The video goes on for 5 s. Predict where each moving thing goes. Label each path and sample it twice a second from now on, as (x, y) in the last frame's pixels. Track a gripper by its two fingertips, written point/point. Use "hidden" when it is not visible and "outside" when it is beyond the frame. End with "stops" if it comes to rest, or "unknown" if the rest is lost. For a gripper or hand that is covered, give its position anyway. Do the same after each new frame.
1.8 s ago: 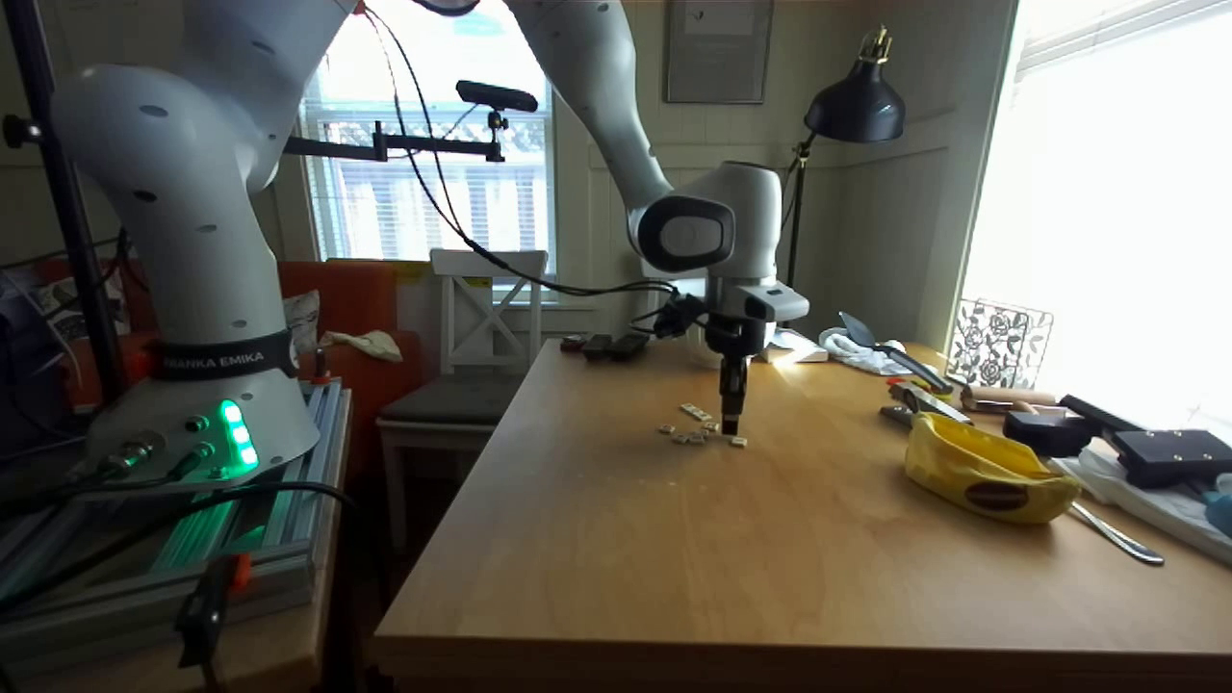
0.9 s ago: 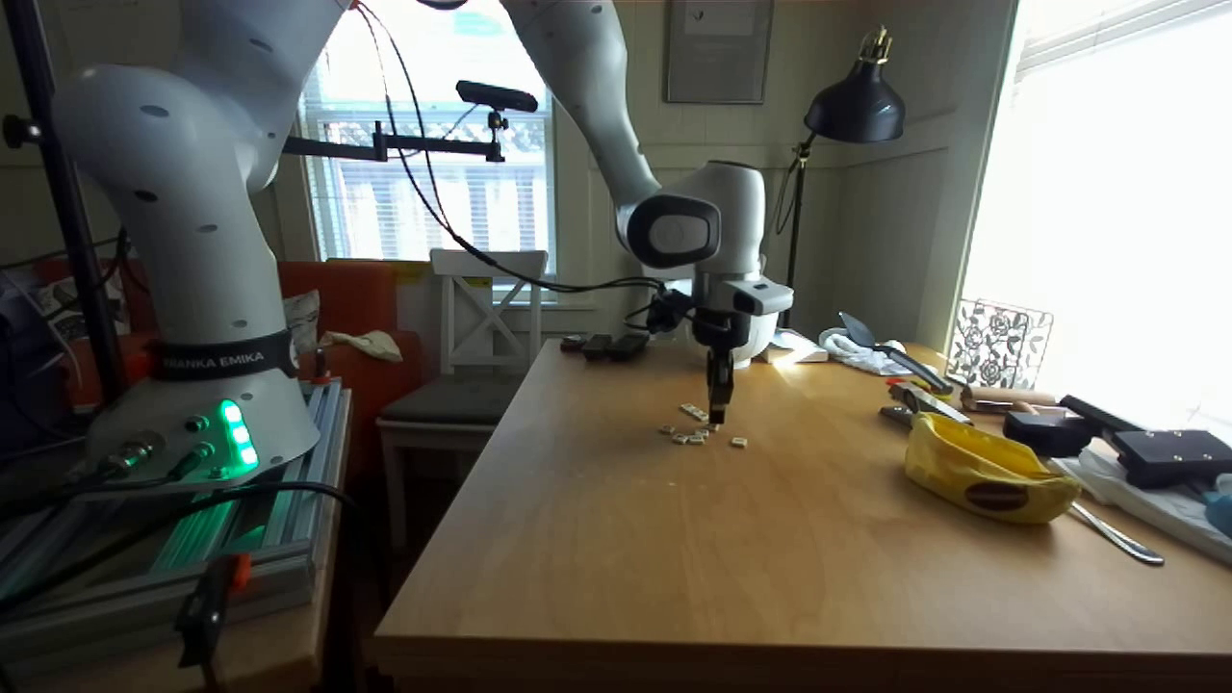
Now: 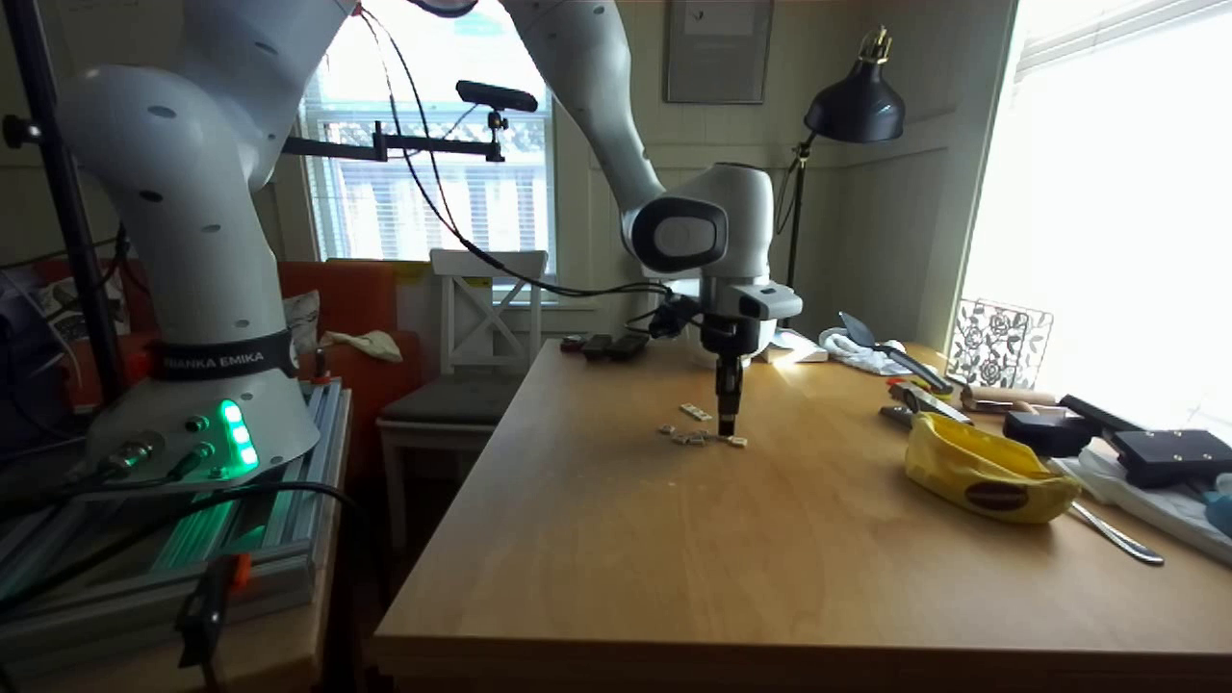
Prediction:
small cream letter tile: (739, 441) (750, 446) (750, 447) (749, 447) (749, 447) (749, 447) (752, 447) (770, 450) stops
small cream letter tile: (726, 437) (735, 444) (734, 444) (733, 443) (733, 443) (733, 443) (737, 444) (754, 451) stops
small cream letter tile: (701, 433) (701, 433) (701, 433) (701, 433) (701, 433) (704, 435) (723, 440) (743, 447) stops

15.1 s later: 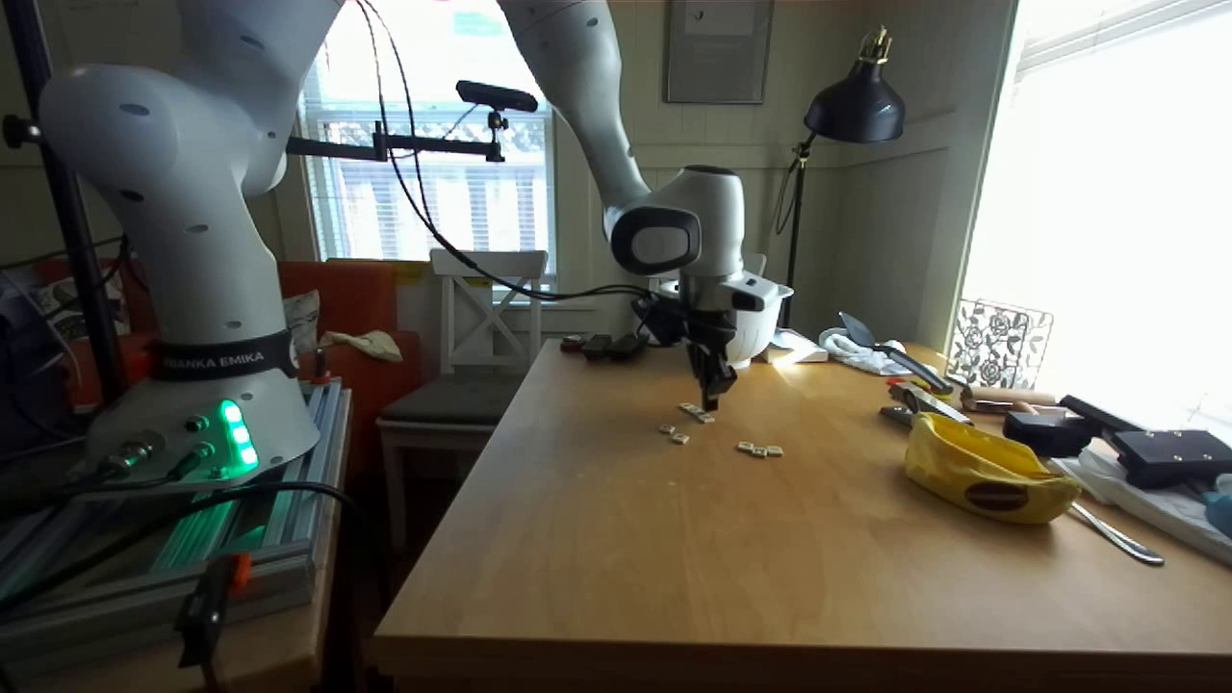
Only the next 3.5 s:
gripper: (711, 408)/(711, 408) (715, 405)/(714, 405) (717, 402)/(707, 392) (700, 387)/(680, 370) (727, 385)/(705, 370) (728, 383)/(701, 369) (722, 369)/(691, 355) (713, 360)/(679, 347)

